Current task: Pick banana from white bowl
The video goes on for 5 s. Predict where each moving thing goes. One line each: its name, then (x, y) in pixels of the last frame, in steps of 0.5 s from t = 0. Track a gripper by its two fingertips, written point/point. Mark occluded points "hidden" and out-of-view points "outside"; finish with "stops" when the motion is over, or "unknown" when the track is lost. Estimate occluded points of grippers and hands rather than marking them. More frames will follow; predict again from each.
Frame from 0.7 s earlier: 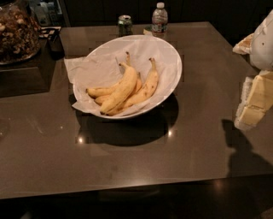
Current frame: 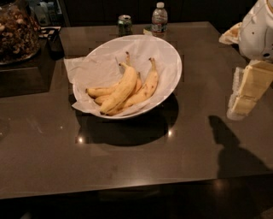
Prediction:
yellow banana: (122, 89) (122, 89) (122, 89) (122, 89) (122, 89) (122, 89) (122, 89) (122, 89) (120, 89) (119, 90) (115, 88)
brown-spotted banana: (142, 93) (142, 93) (142, 93) (142, 93) (142, 93) (142, 93) (142, 93) (142, 93) (141, 93) (139, 94) (136, 93)
robot gripper: (233, 117)/(220, 40) (211, 108)/(186, 37) (189, 99)/(153, 33) (180, 96)/(147, 34) (153, 90)/(126, 40) (145, 91)/(117, 43) (137, 91)/(109, 46) (129, 93)/(100, 51) (123, 100)/(92, 59) (118, 106)/(87, 67) (110, 105)/(90, 77)

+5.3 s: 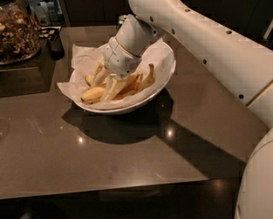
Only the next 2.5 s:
yellow banana: (111, 86) (112, 83) (122, 78) (135, 71) (148, 67) (157, 66)
robot gripper: (104, 102)/(93, 86) (105, 97)/(95, 82) (118, 90)/(109, 73) (134, 81)/(126, 62) (148, 78)/(143, 56) (157, 79)/(154, 55)

